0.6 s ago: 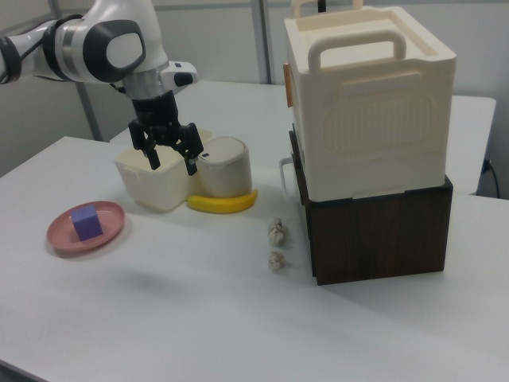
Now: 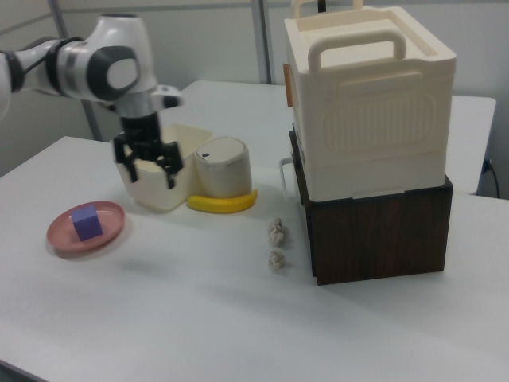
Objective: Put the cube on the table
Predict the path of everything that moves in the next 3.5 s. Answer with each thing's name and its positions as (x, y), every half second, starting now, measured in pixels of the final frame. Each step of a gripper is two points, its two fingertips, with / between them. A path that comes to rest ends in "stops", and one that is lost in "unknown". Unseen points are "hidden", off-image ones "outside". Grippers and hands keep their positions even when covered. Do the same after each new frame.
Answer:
purple cube: (87, 223) (87, 223) (87, 223) (87, 223) (109, 218) (130, 213) (153, 220) (179, 258)
gripper: (174, 187)/(140, 181) (165, 176)/(130, 172) (110, 192)/(73, 194) (107, 213)/(72, 220) (101, 222)/(76, 230) (101, 199)/(80, 204) (178, 221)/(155, 223) (201, 220)/(165, 221)

